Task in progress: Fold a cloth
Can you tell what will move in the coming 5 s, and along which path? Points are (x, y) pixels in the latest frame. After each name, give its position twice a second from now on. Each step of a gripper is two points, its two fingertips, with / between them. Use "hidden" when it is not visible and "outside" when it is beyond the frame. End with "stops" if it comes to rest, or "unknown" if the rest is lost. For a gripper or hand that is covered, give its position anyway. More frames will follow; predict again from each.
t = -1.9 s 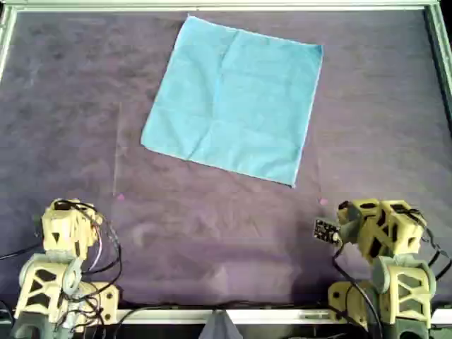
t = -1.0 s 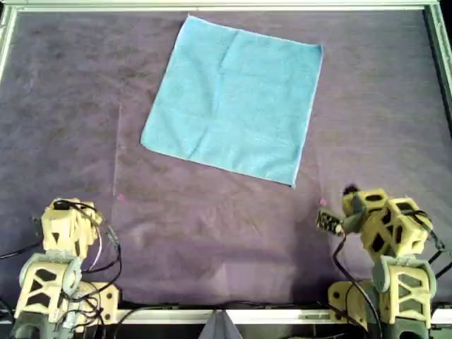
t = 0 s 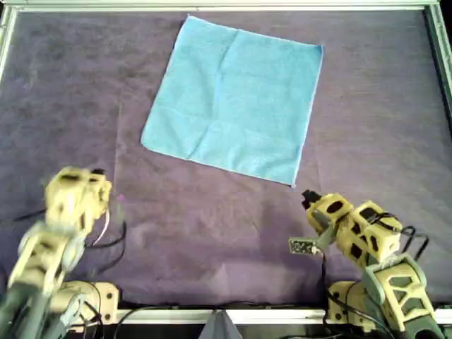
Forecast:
left gripper: (97, 170)/(102, 172) (106, 165)/(113, 167) (113, 157)/(125, 161) (122, 150)/(134, 157) (126, 148)/(137, 155) (132, 145)/(141, 153) (142, 140)/(149, 148) (145, 139)/(151, 145) (148, 138)/(152, 141) (149, 138)/(153, 141) (147, 149)/(150, 151)
right gripper: (304, 203)/(305, 191) (300, 212)/(298, 202) (294, 197)/(291, 185) (289, 191)/(286, 179) (287, 187)/(285, 175) (286, 184)/(283, 172) (286, 183)/(283, 172) (284, 179)/(282, 170) (283, 174)/(281, 168) (283, 172)/(283, 167) (286, 169)/(287, 165)

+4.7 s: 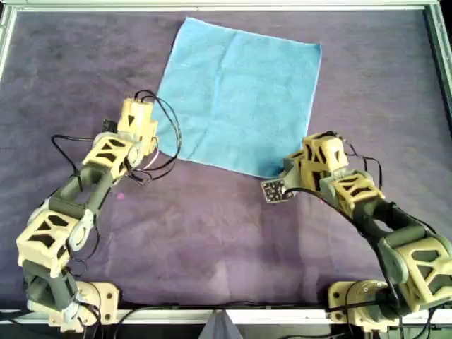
light blue cloth: (233, 102) (228, 106) (223, 111) (220, 118) (220, 115) (220, 99) (219, 91) (219, 86) stops
left gripper: (150, 138)/(153, 141) (145, 155)/(148, 157) (141, 171)/(144, 173) (141, 180)/(144, 182) (142, 165)/(145, 167) (139, 117)/(142, 119) (144, 80)/(146, 81) (138, 69)/(143, 70) (136, 61)/(146, 64) (110, 65)/(125, 69) (56, 86)/(78, 95)
right gripper: (284, 171)/(284, 167) (288, 167)/(289, 163) (292, 167)/(292, 163) (294, 177)/(294, 173) (296, 158)/(297, 155) (294, 111)/(295, 107) (288, 78)/(291, 75) (286, 66)/(290, 60) (290, 61)/(296, 50) (316, 67)/(322, 55) (358, 100)/(363, 87)

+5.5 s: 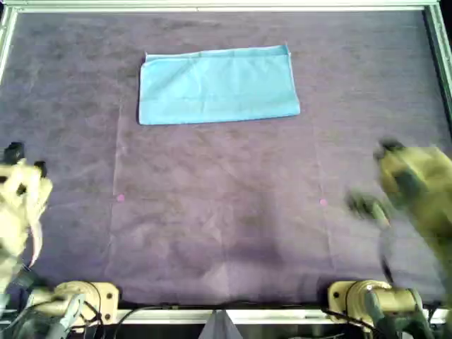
left gripper: (16, 144)/(42, 162) (53, 158)/(69, 167) (91, 172)/(96, 172) (106, 156)/(113, 157) (120, 139)/(129, 142) (135, 122)/(146, 126) (138, 117)/(150, 122) (141, 115)/(151, 119) (144, 113)/(150, 116) (145, 114)/(148, 116) (142, 108)/(145, 110)
right gripper: (376, 155)/(385, 141) (354, 165)/(361, 153) (332, 174)/(337, 165) (320, 157)/(323, 147) (308, 140)/(309, 129) (296, 123)/(295, 112) (290, 116)/(290, 104) (287, 111)/(287, 101) (287, 108)/(287, 102) (288, 108)/(289, 105) (292, 103)/(293, 99)

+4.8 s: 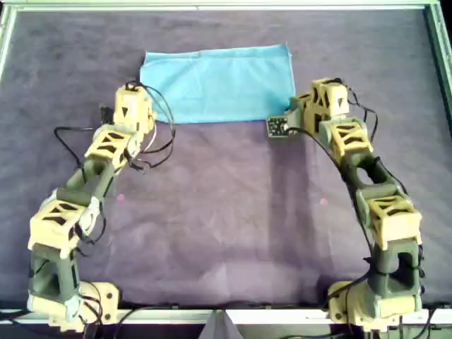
light blue cloth: (218, 85) (220, 85) (228, 105) (234, 120) (236, 124) (236, 125) (236, 125) (234, 127) (229, 137) (225, 144) (224, 148)
left gripper: (145, 114)/(148, 116) (138, 99)/(141, 101) (138, 130)/(142, 132) (136, 150)/(141, 152) (144, 150)/(155, 157) (150, 150)/(160, 160) (159, 150)/(165, 156) (162, 153)/(165, 156) (154, 164)/(158, 167) (149, 172)/(152, 175) (147, 177)/(152, 180)
right gripper: (288, 108)/(289, 105) (297, 95)/(298, 92) (306, 118)/(306, 115) (311, 136)/(312, 132) (311, 150)/(311, 147) (309, 150)/(310, 146) (309, 150)/(310, 146) (308, 153)/(309, 149) (302, 164)/(303, 160) (298, 172)/(299, 168) (297, 174)/(297, 169)

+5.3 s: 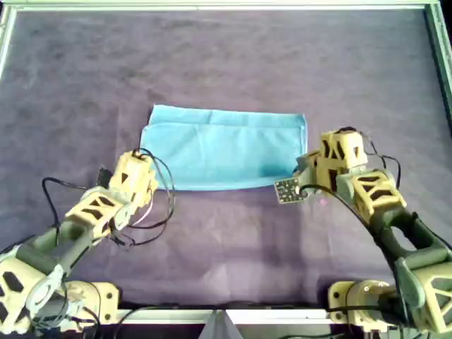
light blue cloth: (223, 150) (222, 152) (222, 153) (222, 153) (222, 153) (222, 153) (222, 153) (221, 152) (218, 150) (200, 150) (187, 149)
left gripper: (146, 179)/(151, 183) (132, 176)/(140, 188) (122, 171)/(129, 186) stops
right gripper: (297, 175)/(296, 169) (303, 186)/(302, 174) (314, 191)/(315, 178) (317, 198)/(317, 186) (312, 202)/(311, 190) (307, 202)/(305, 190) (302, 194)/(301, 185) (298, 177)/(298, 172) (294, 149)/(295, 145) (214, 137)/(215, 133) (168, 144)/(169, 139)

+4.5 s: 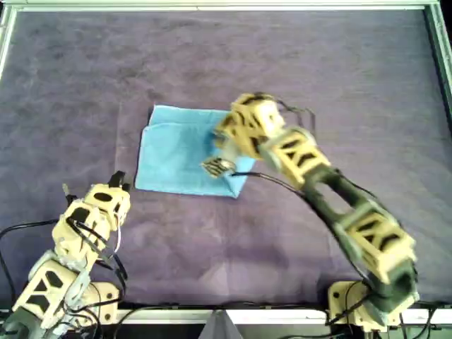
light blue cloth: (200, 150) (187, 149) (182, 148) stops
left gripper: (121, 172)/(129, 186) (121, 172)/(129, 186) (121, 172)/(129, 186) (119, 171)/(127, 185) (110, 169)/(119, 183) (92, 166)/(102, 179) (81, 165)/(91, 177) (77, 165)/(88, 178) (73, 181)/(84, 190) (75, 212)/(84, 214) (76, 215)/(84, 217)
right gripper: (214, 137)/(215, 133) (168, 144)/(169, 139) (150, 149)/(151, 143) (160, 155)/(159, 147) (206, 161)/(206, 152) (277, 146)/(278, 137) (333, 149)/(336, 139) (350, 169)/(355, 161) (346, 183)/(351, 176) (345, 202)/(350, 196) (344, 207)/(348, 202)

